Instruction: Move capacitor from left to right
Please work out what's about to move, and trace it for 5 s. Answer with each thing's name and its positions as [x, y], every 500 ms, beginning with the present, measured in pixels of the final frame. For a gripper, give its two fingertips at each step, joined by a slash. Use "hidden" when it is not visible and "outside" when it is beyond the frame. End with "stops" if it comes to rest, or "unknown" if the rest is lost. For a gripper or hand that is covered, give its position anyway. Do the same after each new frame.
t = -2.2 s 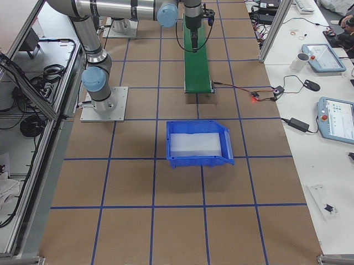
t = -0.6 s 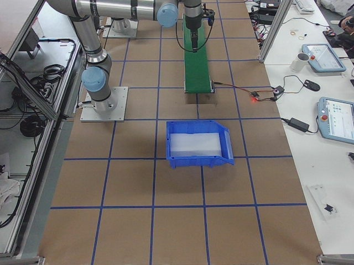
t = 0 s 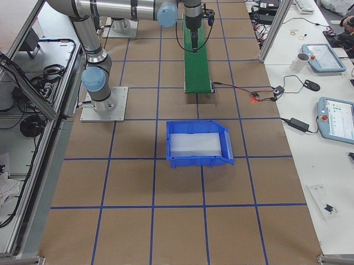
robot's left gripper: outside outside outside outside [192, 6]/[192, 8] [192, 15]/[192, 18] [192, 17]/[193, 20] [194, 16]/[194, 20] [202, 2]/[203, 7] outside outside

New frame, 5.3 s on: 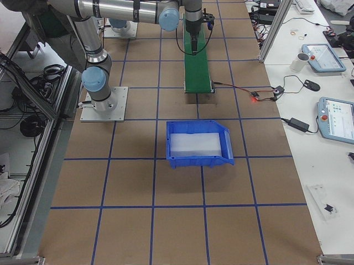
small dark capacitor: hidden hidden hidden hidden hidden hidden hidden hidden [198, 59] [198, 63] [199, 66]
robot's right gripper: [194, 45]/[194, 55] [194, 47]/[195, 58] [194, 48]/[195, 59] [194, 51]/[195, 62] [197, 53]/[198, 65] [200, 55]/[201, 66] [197, 55]/[198, 67] [197, 55]/[198, 67] [196, 56]/[197, 68] [196, 57]/[196, 69] [196, 60]/[196, 71]

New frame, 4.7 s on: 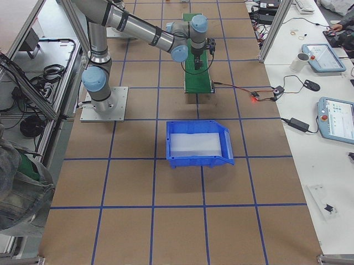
small dark capacitor: [199, 64] [199, 67] [199, 70] [200, 71] [204, 70] [204, 78] [199, 103] [196, 122] [197, 132] [198, 142] [201, 143]
robot's right gripper: [196, 57]/[196, 69] [196, 61]/[196, 72] [196, 65]/[197, 74] [198, 69]/[198, 73] [203, 65]/[204, 69] [204, 74]/[204, 78] [199, 99]/[200, 103] [190, 130]/[191, 135] [195, 139]/[196, 145] [195, 140]/[196, 145] [203, 139]/[205, 144]

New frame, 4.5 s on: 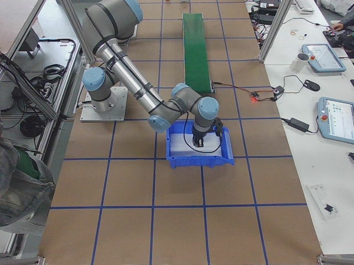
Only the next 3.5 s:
robot's right gripper: [195, 140]/[196, 145] [204, 138]/[205, 144] [206, 133]/[209, 146] [208, 114]/[211, 129] [206, 81]/[207, 95] [204, 54]/[205, 65] [201, 45]/[202, 56] [202, 45]/[202, 56]

